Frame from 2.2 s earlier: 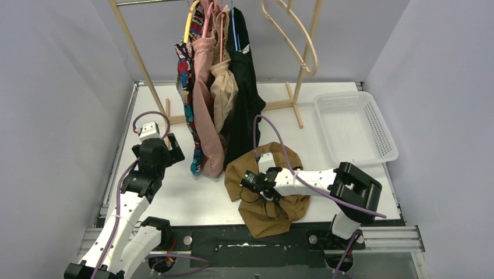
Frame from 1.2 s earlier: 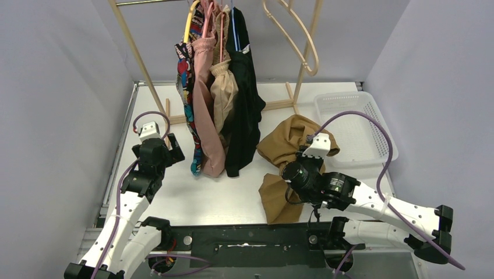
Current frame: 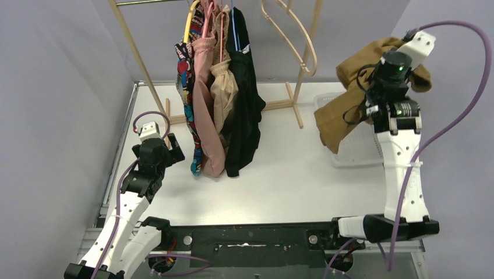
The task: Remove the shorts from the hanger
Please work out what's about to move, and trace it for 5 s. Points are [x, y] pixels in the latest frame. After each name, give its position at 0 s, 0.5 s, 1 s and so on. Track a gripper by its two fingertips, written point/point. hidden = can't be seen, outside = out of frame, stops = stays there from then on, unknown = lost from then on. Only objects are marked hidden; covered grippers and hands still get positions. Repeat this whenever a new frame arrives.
brown shorts: [363, 86] [344, 122] [350, 120] [356, 111] [346, 128] [356, 130] [345, 132] [348, 135] [350, 133] [352, 131] [350, 137]
robot's right gripper: [386, 69]/[387, 70] [358, 99]/[360, 99] [364, 108]/[365, 109] [362, 93]/[364, 93] [346, 128]/[347, 129] [370, 117]/[371, 118] [344, 116]/[354, 118] [346, 109]/[368, 118] [343, 136]/[345, 137] [352, 146]/[354, 147] [339, 162]/[345, 164]

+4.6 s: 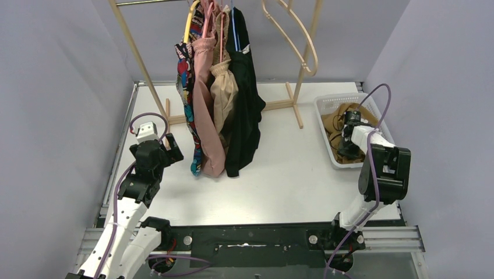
brown shorts: [352, 133] [349, 138] [346, 143] [345, 147] stops
white plastic basket: [354, 130] [352, 135] [350, 139] [351, 142] stops
robot's right gripper: [345, 157]/[348, 158] [334, 159]/[347, 164] [354, 113]/[368, 120] [333, 140]/[339, 143] [340, 123]/[352, 128] [324, 156]/[333, 160] [325, 135]/[344, 145] [310, 131]/[322, 139] [271, 150]/[287, 147] [255, 114]/[277, 109] [239, 92]/[262, 88]

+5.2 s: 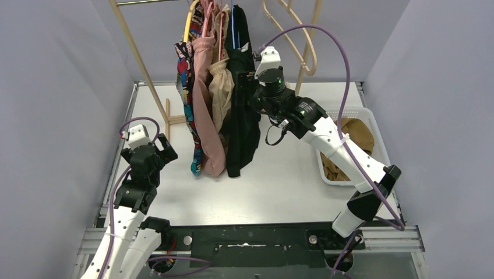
black shorts: [242, 97] [244, 95] [246, 93] [248, 91] [251, 90] [253, 90] [255, 89] [258, 88] [261, 86] stops
blue wire hanger: [235, 32] [239, 31] [243, 30] [247, 29] [246, 29] [246, 28] [245, 27] [255, 25] [266, 23] stops
robot's right gripper: [237, 89]/[259, 86] [230, 85]/[253, 81] [228, 67]/[252, 64] [255, 72]/[267, 71] [260, 69]/[275, 67] [254, 68]/[271, 66] [247, 65]/[262, 63] [253, 60]/[260, 59] [257, 50]/[265, 48] [257, 55]/[264, 53] [254, 58]/[271, 56]

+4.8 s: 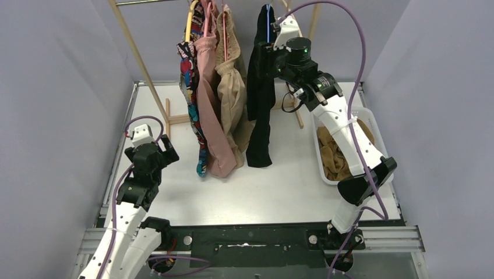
black shorts: [262, 86] [261, 86] [260, 85] [259, 84] [263, 84] [268, 103] [273, 135] [276, 163] [268, 180] [262, 184] [261, 184]
blue wire hanger: [269, 28] [264, 25] [260, 23] [256, 22] [265, 31] [271, 62] [274, 105] [272, 132] [254, 143] [241, 148] [237, 153]
robot's left gripper: [150, 155]/[170, 148] [150, 155]/[170, 148] [150, 155]/[171, 148] [150, 155]/[171, 148] [150, 155]/[171, 148] [149, 156]/[171, 148] [151, 156]/[173, 148] [159, 154]/[181, 148] [154, 153]/[176, 147] [142, 156]/[165, 146] [187, 138]/[200, 138]
robot's right gripper: [255, 61]/[270, 58] [256, 50]/[271, 49] [262, 55]/[264, 54] [258, 49]/[260, 49] [268, 45]/[270, 45] [275, 90]/[277, 89] [288, 146]/[290, 145] [286, 169]/[287, 168] [280, 172]/[280, 170] [277, 163]/[278, 162] [268, 177]/[268, 176]

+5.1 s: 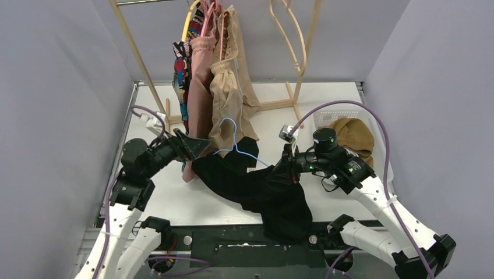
black shorts: [259, 184] [255, 187] [254, 188] [253, 188] [252, 188] [251, 188] [237, 183] [231, 185] [232, 189] [233, 188] [239, 186]
blue wire hanger: [235, 155] [230, 164] [228, 165] [226, 165] [225, 165] [222, 166] [206, 160] [204, 163] [211, 170] [212, 169] [216, 167]
robot's left gripper: [199, 141]/[210, 141] [228, 150]/[241, 154] [221, 146]/[228, 147] [223, 148]/[224, 148] [222, 149]/[227, 149] [219, 151]/[220, 151] [182, 131]/[182, 131] [210, 148]/[211, 148] [213, 150]/[213, 150] stops
robot's right gripper: [266, 178]/[267, 177] [261, 184]/[262, 183] [260, 185]/[261, 184] [259, 186]/[259, 185] [258, 186]/[258, 185] [257, 177]/[262, 170] [263, 160]/[273, 145] [257, 154]/[267, 146] [248, 172]/[254, 165] [251, 169]/[251, 168] [260, 161]/[261, 161]

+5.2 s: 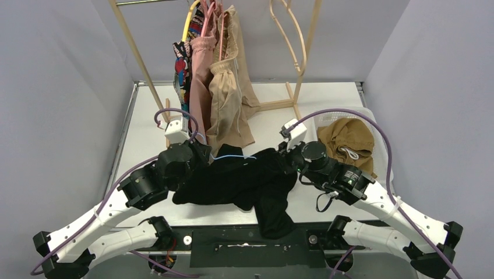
black shorts: [242, 185] [244, 185] [245, 185] [242, 187] [235, 193] stops
blue wire hanger: [218, 166] [217, 164] [216, 163] [218, 168] [218, 171] [218, 174] [220, 176] [222, 176] [227, 173] [232, 168] [241, 160]
robot's left gripper: [209, 147]/[209, 147] [201, 146]/[201, 146] [200, 147]/[200, 147] [202, 150]/[202, 150] [203, 151]/[203, 151] [204, 153]/[205, 153] [206, 155]/[206, 155] [206, 156]/[206, 156] [203, 157]/[217, 156] [215, 166]/[231, 173] [198, 161]/[217, 165]
robot's right gripper: [274, 153]/[274, 153] [280, 154]/[280, 154] [280, 156]/[281, 155] [273, 162]/[274, 161] [272, 164]/[282, 155] [260, 170]/[273, 155] [259, 179]/[266, 163] [267, 175]/[267, 175] [275, 179]/[275, 179] [279, 180]/[279, 179] [294, 174]/[295, 174]

